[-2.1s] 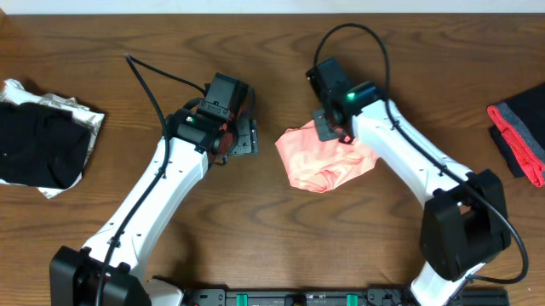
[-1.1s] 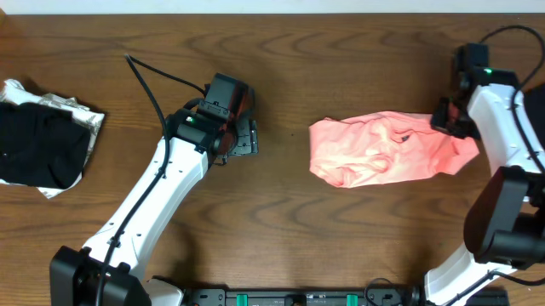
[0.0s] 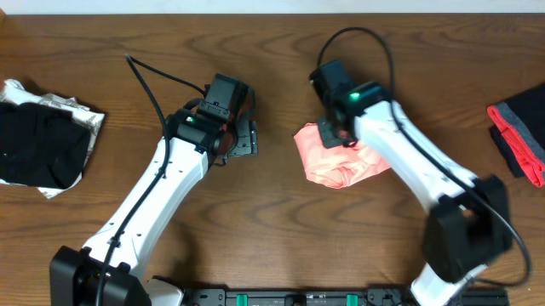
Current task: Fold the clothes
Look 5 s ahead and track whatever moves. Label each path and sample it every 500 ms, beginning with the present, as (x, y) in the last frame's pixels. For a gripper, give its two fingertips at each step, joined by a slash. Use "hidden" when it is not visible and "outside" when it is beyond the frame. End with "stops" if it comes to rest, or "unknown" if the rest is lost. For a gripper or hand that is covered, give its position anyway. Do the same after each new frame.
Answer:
pink garment: (344, 151) (330, 149) (315, 147) (305, 147) (312, 146) (343, 139) (392, 137) (393, 134) (367, 131) stops
robot's left gripper: (218, 140)/(250, 138) (218, 140)/(250, 139) (218, 140)/(250, 138) (218, 141)/(250, 139) (225, 154)/(253, 150) stops
robot's right gripper: (339, 133)/(339, 133) (332, 144)/(332, 144) (306, 130)/(306, 130) (291, 136)/(291, 136) (311, 125)/(311, 125) (395, 106)/(395, 106) (467, 115)/(467, 115) (459, 101)/(459, 101) (341, 127)/(341, 127) (343, 147)/(345, 147) (339, 134)/(356, 128)

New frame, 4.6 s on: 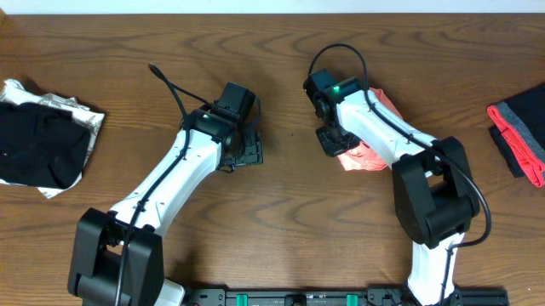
robot's right gripper: (344, 147)/(346, 146) (339, 133)/(356, 127) (389, 87)/(404, 87) (374, 109)/(389, 110) (375, 124)/(377, 124) (363, 107)/(367, 108) (319, 110)/(328, 108) (347, 116)/(356, 115) (368, 132)/(373, 131) (352, 127)/(357, 127) (331, 130)/(337, 129)

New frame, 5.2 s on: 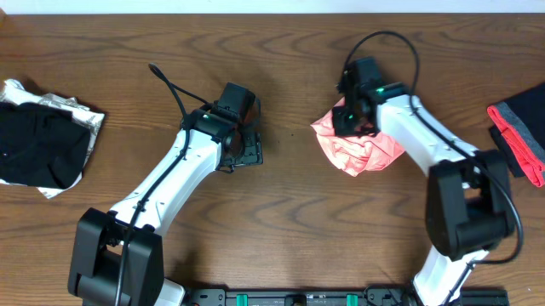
robot's right gripper: (341, 125)/(348, 125) (380, 118)/(388, 119) (401, 138)/(408, 139) (399, 162)/(405, 163) (396, 89)/(399, 89) (342, 101)/(344, 102) (337, 119)/(340, 121) (344, 103)/(349, 105) (344, 129)/(351, 131) (339, 147)/(346, 149) (374, 87)/(385, 87)

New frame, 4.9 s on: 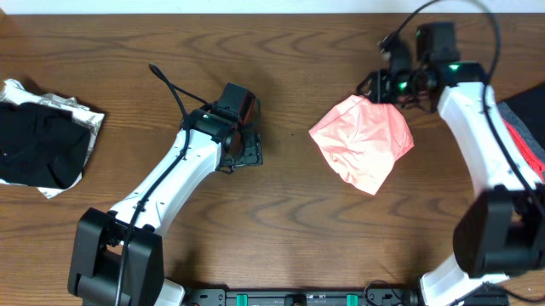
pink garment: (363, 141) (361, 141) (358, 143) (356, 144) (356, 144) (355, 142) (345, 133) (311, 164) (306, 179) stops
robot's left gripper: (228, 158)/(256, 155) (228, 158)/(256, 155) (228, 157)/(256, 154) (228, 157)/(256, 154) (228, 155)/(257, 152) (229, 155)/(257, 152) (229, 155)/(257, 152) (220, 146)/(249, 145) (222, 145)/(251, 144) (241, 148)/(273, 153) (249, 165)/(280, 171)
robot's right gripper: (358, 90)/(368, 90) (391, 124)/(400, 125) (392, 166)/(398, 167) (383, 168)/(388, 169) (399, 108)/(407, 108) (377, 119)/(384, 120) (353, 100)/(359, 98) (298, 143)/(302, 138) (308, 129)/(314, 124) (331, 147)/(338, 143) (326, 173)/(334, 169)

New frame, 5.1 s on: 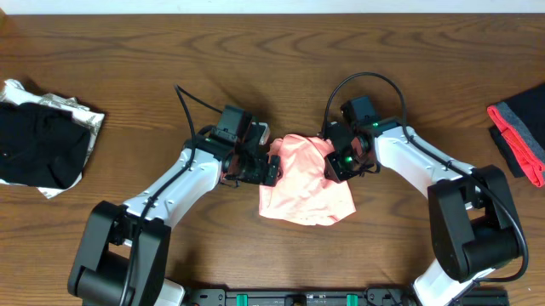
pink garment: (305, 180) (307, 184) (313, 189) (313, 184) (313, 180) (289, 150) (242, 114) (96, 79) (27, 79) (16, 100) (15, 102)
robot's left gripper: (252, 168)/(283, 174) (269, 171)/(296, 178) (293, 187)/(309, 189) (301, 193)/(304, 194) (298, 180)/(298, 181) (277, 150)/(277, 150) (229, 118)/(229, 118) (75, 73)/(76, 73) (10, 93)/(10, 92) outside (6, 109)/(6, 108)
robot's right gripper: (325, 175)/(333, 172) (323, 178)/(330, 174) (323, 178)/(331, 175) (323, 178)/(330, 174) (330, 165)/(338, 162) (351, 145)/(361, 142) (351, 145)/(361, 143) (352, 148)/(362, 145) stops

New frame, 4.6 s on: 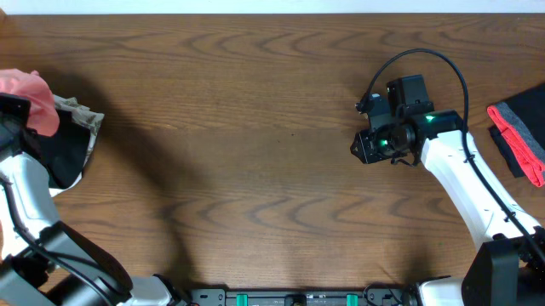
pink garment: (15, 105) (15, 101) (14, 94) (41, 116) (43, 120) (44, 121) (45, 123) (40, 126) (41, 129) stops
robot's left gripper: outside outside (2, 100)/(2, 99) (36, 132)/(36, 130) (30, 143)/(38, 114) (18, 107)/(19, 105) (5, 92)/(5, 92) (16, 124)/(20, 113) (3, 101)/(6, 91) (84, 119)/(90, 111) (82, 124)/(90, 117)

